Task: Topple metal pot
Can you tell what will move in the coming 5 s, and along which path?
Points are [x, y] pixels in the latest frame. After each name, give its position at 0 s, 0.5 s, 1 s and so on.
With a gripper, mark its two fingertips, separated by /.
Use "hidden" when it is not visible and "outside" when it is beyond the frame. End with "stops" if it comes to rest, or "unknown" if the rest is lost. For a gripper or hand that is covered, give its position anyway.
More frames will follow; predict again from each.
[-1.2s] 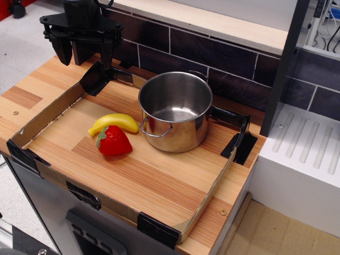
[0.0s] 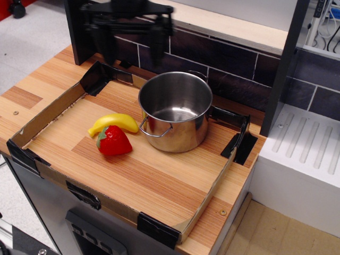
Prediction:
metal pot: [175, 112] [175, 112] [175, 112] [177, 112] [186, 119] [198, 127] [209, 136] [209, 136] [195, 130] [176, 129] [164, 129]
black robot gripper: [110, 63]/[156, 65] [170, 82]/[216, 93] [189, 103]/[229, 115] [199, 116]/[226, 126] [212, 124]/[222, 129] [219, 122]/[229, 127] [227, 121]/[236, 126] [224, 117]/[233, 121] [218, 116]/[227, 118] [204, 113]/[227, 117] [193, 108]/[232, 111]

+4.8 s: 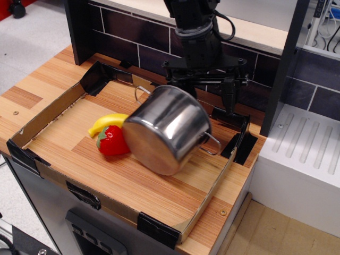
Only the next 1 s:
metal pot: [167, 130] [160, 128] [160, 129]
black robot gripper: [192, 109]/[229, 114] [194, 108]/[237, 107] [184, 69]/[234, 65]

